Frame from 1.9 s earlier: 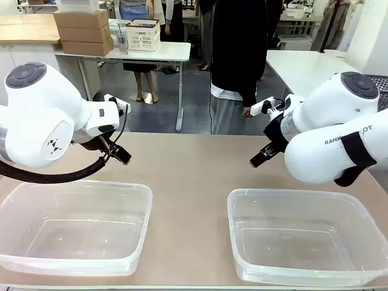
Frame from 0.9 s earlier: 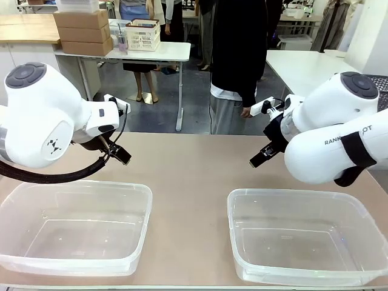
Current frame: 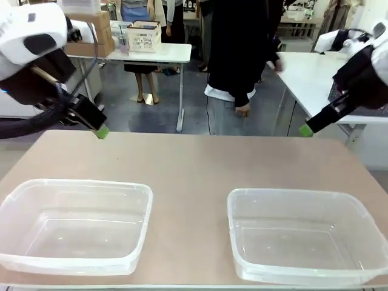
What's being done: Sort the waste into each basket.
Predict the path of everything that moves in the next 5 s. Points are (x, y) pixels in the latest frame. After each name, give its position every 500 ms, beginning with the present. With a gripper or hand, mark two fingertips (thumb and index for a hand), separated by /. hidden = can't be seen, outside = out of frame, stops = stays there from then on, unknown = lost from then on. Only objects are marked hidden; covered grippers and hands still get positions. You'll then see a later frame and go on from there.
dark gray perforated basket: (377, 97) (377, 97) (358, 109) (341, 136) (330, 152) (330, 152) (330, 152) (329, 151) (328, 151) stops
hand on the left: (236, 112)/(244, 117) (198, 127)/(195, 133) (197, 129)/(193, 136) (209, 129)/(206, 136) (219, 130)/(215, 136) (223, 130)/(219, 137) outside outside outside outside outside
hand on the right: (275, 68)/(280, 72) outside (346, 76)/(355, 84) (341, 104)/(355, 111) (337, 110)/(354, 120) (335, 95)/(352, 109) outside outside outside outside outside
robot's left gripper: (104, 136)/(74, 124) (109, 136)/(80, 124) (74, 68)/(75, 93) (4, 7)/(29, 60) (17, 13)/(40, 63) (21, 23)/(39, 70) outside outside outside outside outside
robot's right gripper: (319, 119)/(295, 133) (305, 125)/(284, 137) (324, 106)/(331, 91) (356, 91)/(382, 55) (348, 100)/(371, 68) (345, 101)/(366, 70) (224, 150)/(204, 133) (180, 213)/(152, 215) (174, 222)/(136, 219) (171, 225)/(132, 221) (171, 225)/(132, 221)

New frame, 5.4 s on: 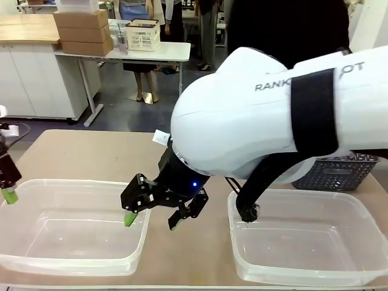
clear plastic bin: (73, 226) (73, 226) (73, 226) (73, 226) (73, 226) (70, 223) (69, 216) (77, 195) (102, 179) (109, 177) (144, 165)
crushed black Pepsi can: hidden hidden hidden hidden (324, 139) (328, 137) (331, 137) (329, 147) (327, 137) (324, 134) (311, 127)
crushed red can: hidden hidden hidden hidden hidden hidden (317, 135) (323, 134) (313, 137) (310, 138) (301, 133)
hand on the left: outside outside outside outside outside outside outside (325, 129)/(318, 137) (318, 131)/(311, 140) (317, 130)/(311, 138) (305, 120)/(296, 126)
hand on the right: outside outside outside outside (327, 135)/(336, 136) (331, 131)/(341, 133) (333, 128)/(345, 132) (332, 124)/(340, 139) (320, 124)/(337, 134) (318, 123)/(335, 137) (307, 119)/(323, 130)
robot's left gripper: (8, 203)/outside (20, 203)/outside (23, 210)/outside (24, 216)/outside (12, 224)/(3, 225) (6, 222)/(6, 222) (1, 219)/outside (6, 199)/(3, 199) (42, 174)/(40, 175) (37, 181)/(35, 181) (76, 165)/(74, 166)
robot's right gripper: (168, 229)/(127, 222) (167, 229)/(128, 222) (165, 221)/(129, 217) (151, 221)/(114, 218) (142, 228)/(141, 228) (140, 229)/(139, 229) (143, 221)/(141, 221) (156, 201)/(155, 201) (196, 171)/(195, 171) (191, 172)/(190, 172) (214, 162)/(213, 162)

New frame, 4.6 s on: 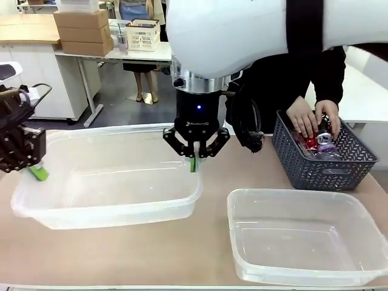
clear plastic bin: (109, 177) (153, 164) (186, 161) stops
crushed black Pepsi can: (324, 133) (311, 126) (308, 124) (305, 120) (284, 108) (244, 112) (192, 148) (171, 162) (171, 162) (170, 164) (169, 165)
crushed red can: (310, 138) (301, 133) (300, 133) (298, 132) (300, 135) (301, 134) (298, 125) (267, 110) (217, 91) (213, 114) (220, 148)
crushed red can: (304, 141) (302, 141) (302, 141) (302, 141) (302, 141) (301, 140) (300, 138) (298, 136) (297, 134) (272, 114) (240, 89)
clear bottle with blue cap: (315, 153) (315, 153) (315, 153) (315, 153) (315, 153) (316, 153) (319, 152) (322, 151) (324, 150) stops
hand on the left: (317, 129)/(312, 137) (304, 120)/(296, 126) (300, 119)/(294, 126) (302, 115)/(297, 123) (282, 102)/(279, 114) (254, 90)/(253, 105) (236, 88)/(233, 101) (222, 83)/(218, 98) (210, 75)/(205, 94) (214, 73)/(215, 91) (221, 71)/(231, 89)
hand on the right: (318, 123)/(335, 138) (308, 120)/(323, 132) (312, 122)/(325, 137) (312, 119)/(325, 131) (312, 119)/(323, 130) (311, 120)/(321, 130) (308, 120)/(319, 131) (304, 121)/(316, 130) (298, 121)/(312, 128) outside outside
robot's left gripper: (40, 180)/(38, 181) (85, 163)/(83, 163) (126, 154)/(124, 155) stops
robot's right gripper: (194, 171)/(192, 171) (220, 162)/(218, 162) (252, 165)/(251, 164) stops

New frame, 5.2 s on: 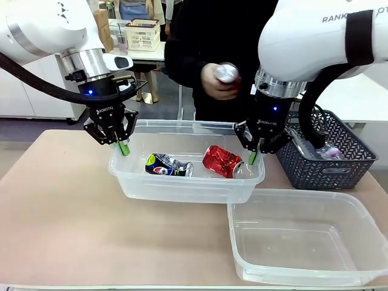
clear plastic bin: (187, 161) (187, 161) (187, 161) (187, 160) (186, 157) (188, 138) (190, 125) stops
crushed black Pepsi can: (169, 166) (164, 169) (160, 172) (157, 173) (157, 171) (162, 151) (165, 138) stops
crushed red can: (223, 162) (224, 162) (225, 162) (225, 161) (225, 159) (224, 138) (223, 124) stops
crushed red can: (227, 79) (210, 113) (193, 146) (182, 165) (182, 162) (182, 143) (182, 130) stops
hand on the left: (224, 71)/(238, 89) (215, 81)/(224, 95) (205, 91)/(211, 102) (185, 97)/(189, 108) (150, 97)/(154, 115) (145, 93)/(146, 118) (153, 91)/(149, 119) (154, 91)/(150, 119) (154, 91)/(150, 119) (154, 90)/(151, 118) (150, 92)/(150, 119)
robot's left gripper: (126, 155)/(124, 155) (126, 155)/(124, 155) (126, 155)/(124, 155) (126, 155)/(124, 155) (126, 155)/(124, 155) (133, 135)/(132, 136) (140, 123)/(138, 123) (140, 124)/(138, 125) (140, 124)/(138, 125) (152, 112)/(126, 119) (146, 107)/(122, 114)
robot's right gripper: (252, 164)/(251, 164) (252, 164)/(251, 164) (253, 164)/(251, 164) (253, 164)/(251, 164) (253, 164)/(251, 164) (249, 137)/(247, 137) (244, 124)/(243, 124) (245, 121)/(243, 121) (245, 121)/(243, 121) (254, 117)/(232, 114) (255, 111)/(229, 106)

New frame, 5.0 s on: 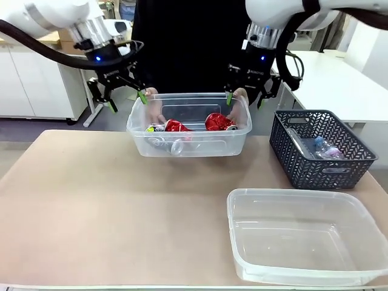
clear plastic bin: (189, 125) (189, 127) (187, 127) (187, 128) (151, 124) (107, 119) (62, 113) (56, 135) (52, 147) stops
crushed black Pepsi can: (164, 137) (164, 139) (162, 140) (161, 141) (137, 131) (106, 118) (76, 106) (66, 125) (61, 136) stops
crushed red can: (221, 124) (220, 126) (219, 127) (217, 127) (176, 127) (126, 127) (76, 128) (63, 153) (56, 168) stops
crushed red can: (180, 129) (179, 130) (179, 132) (178, 133) (152, 129) (120, 125) (89, 121) (79, 136) (74, 144) stops
hand on the left: (150, 92)/(150, 119) (147, 93)/(150, 120) (147, 93)/(149, 121) (143, 97)/(147, 123) outside outside outside outside outside outside outside
hand on the right: (237, 93)/(229, 118) (239, 94)/(228, 120) (238, 94)/(227, 121) (233, 95)/(223, 120) (206, 100)/(200, 119) (174, 105)/(172, 119) (142, 111)/(144, 118) outside outside outside (270, 94)/(282, 101)
robot's left gripper: (146, 107)/(122, 114) (144, 103)/(116, 112) (144, 103)/(117, 112) (140, 98)/(109, 104) (105, 131)/(63, 134) (125, 136)/(84, 140) (228, 175)/(188, 184) (226, 170)/(187, 180) (255, 229)/(215, 233) (255, 228)/(217, 232) (239, 240)/(236, 240)
robot's right gripper: (255, 111)/(229, 106) (263, 111)/(233, 105) (261, 112)/(231, 106) (274, 111)/(243, 105) (367, 164)/(327, 151) (366, 168)/(327, 158) outside outside/(387, 201) outside/(364, 226) outside/(363, 238) (377, 239)/(376, 239)

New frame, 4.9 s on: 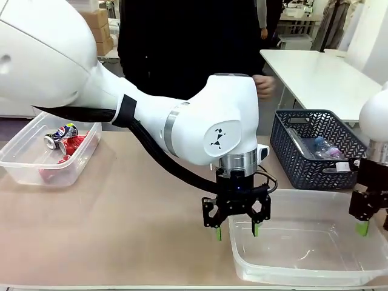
clear plastic bin: (306, 236) (312, 237) (316, 236) (314, 233) (304, 222) (270, 199) (236, 175) (214, 164) (196, 157) (189, 155) (189, 156)
clear bottle with purple label: (332, 153) (331, 154) (328, 155) (322, 155) (321, 155) (321, 155) (320, 155) (319, 155) (317, 155) (314, 153) (310, 151)
clear bottle with blue cap: (326, 149) (326, 149) (330, 149) (339, 146) (332, 147) (333, 147) (333, 147) (329, 142) (325, 135) (320, 137) (315, 142)
hand on the left: outside outside (335, 149)/(322, 158) (321, 126)/(313, 150) (316, 130)/(318, 146) (313, 130)/(313, 146) (310, 130)/(307, 146) (312, 136)/(308, 149) (315, 143)/(311, 153) (309, 137)/(305, 146) (300, 126)/(296, 135)
hand on the right: (253, 79)/(257, 86) (308, 126)/(332, 135) (316, 131)/(335, 145) (317, 134)/(335, 149) (322, 144)/(341, 155) (322, 139)/(338, 151) (321, 134)/(335, 146) (318, 131)/(333, 144) (314, 129)/(331, 143) (313, 133)/(331, 147) (314, 141)/(331, 153)
robot's left gripper: (255, 234)/(220, 237) (246, 240)/(228, 241) (241, 238)/(239, 238) (231, 224)/(229, 225) (228, 227)/(226, 228) (227, 226)/(225, 227) (169, 178)/(167, 178) (133, 165)/(131, 165) (121, 162)/(119, 163) (128, 158)/(126, 159) (126, 160)/(124, 160)
robot's right gripper: (384, 238)/(369, 239) (378, 237)/(376, 237) (377, 239)/(375, 239) (386, 244)/(384, 244) outside outside/(387, 229) (326, 186)/(324, 186) (271, 152)/(269, 151) (246, 152)/(245, 151) (252, 150)/(250, 149) (251, 151)/(249, 150)

